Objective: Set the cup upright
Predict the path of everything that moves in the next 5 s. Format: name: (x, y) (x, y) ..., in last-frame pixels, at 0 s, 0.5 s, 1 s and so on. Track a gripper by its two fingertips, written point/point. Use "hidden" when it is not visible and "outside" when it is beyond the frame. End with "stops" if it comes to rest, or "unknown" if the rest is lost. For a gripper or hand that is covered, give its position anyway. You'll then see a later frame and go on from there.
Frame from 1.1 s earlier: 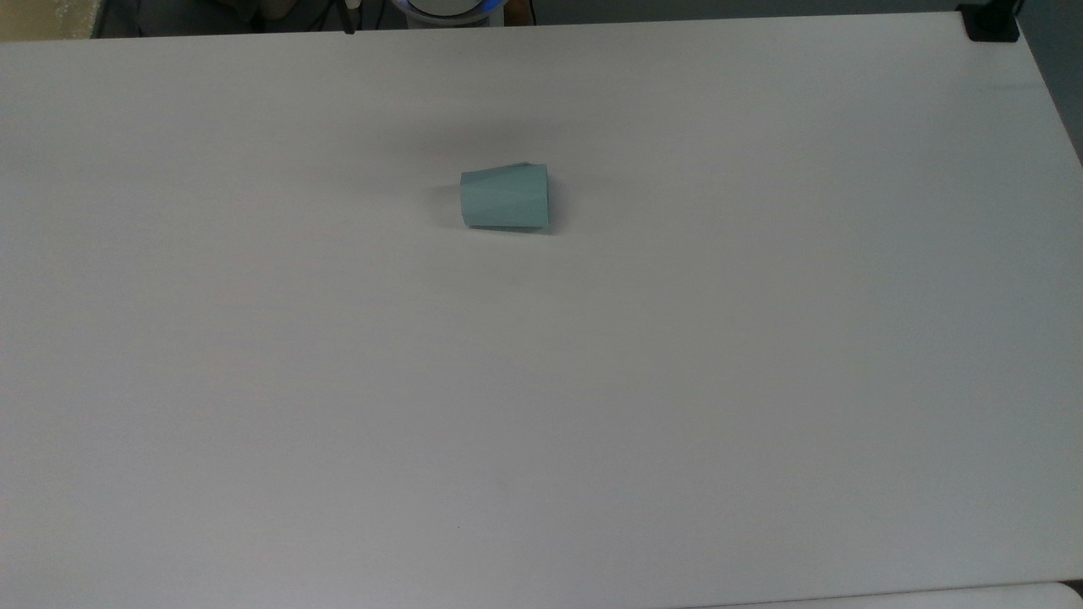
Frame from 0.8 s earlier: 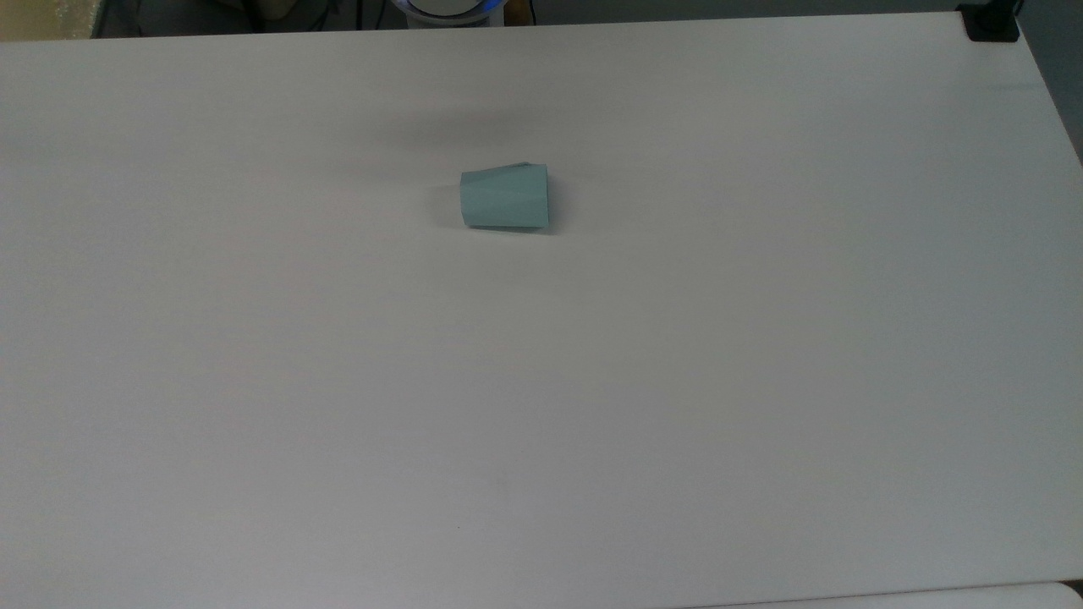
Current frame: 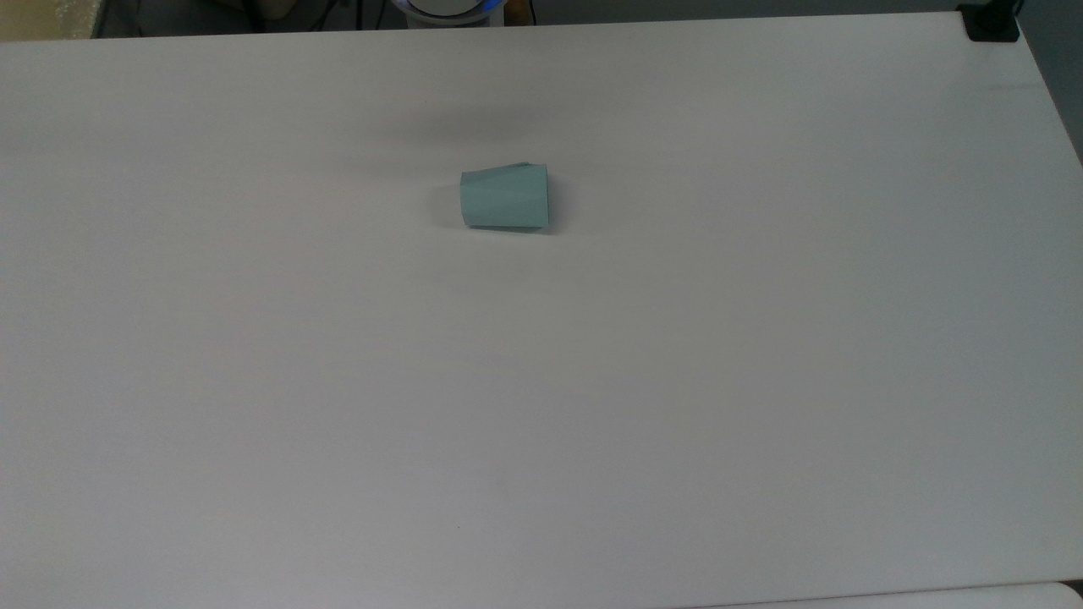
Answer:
black robot gripper: outside outside (514, 54)/(579, 100) (530, 103)/(577, 144) (527, 133)/(567, 171) (517, 151)/(557, 186) (503, 163)/(541, 195) (490, 176)/(517, 196) (488, 183)/(497, 189) (490, 186)/(497, 191) (489, 192)/(496, 197)

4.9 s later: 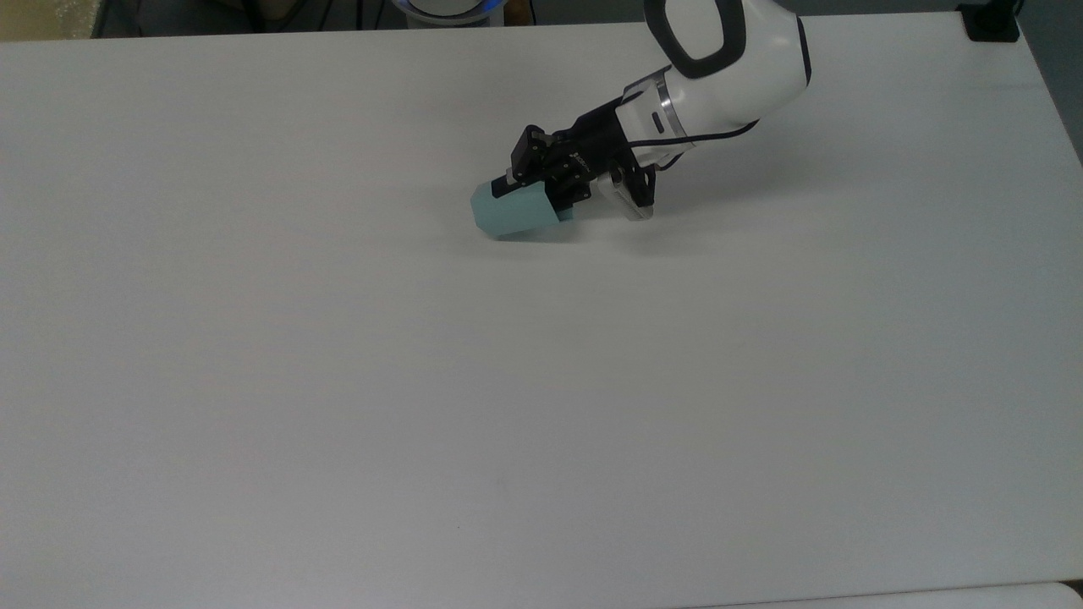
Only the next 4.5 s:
teal faceted cup: (518, 203) (504, 202) (449, 182) (403, 177) (400, 201) (401, 209) stops
black robot gripper: (492, 189)/(499, 195) (473, 196)/(481, 199) (408, 185)/(420, 186) (374, 189)/(384, 186) (373, 211)/(383, 208) (373, 217)/(388, 215) (351, 209)/(404, 216) (319, 182)/(408, 204) (281, 112)/(374, 132) outside

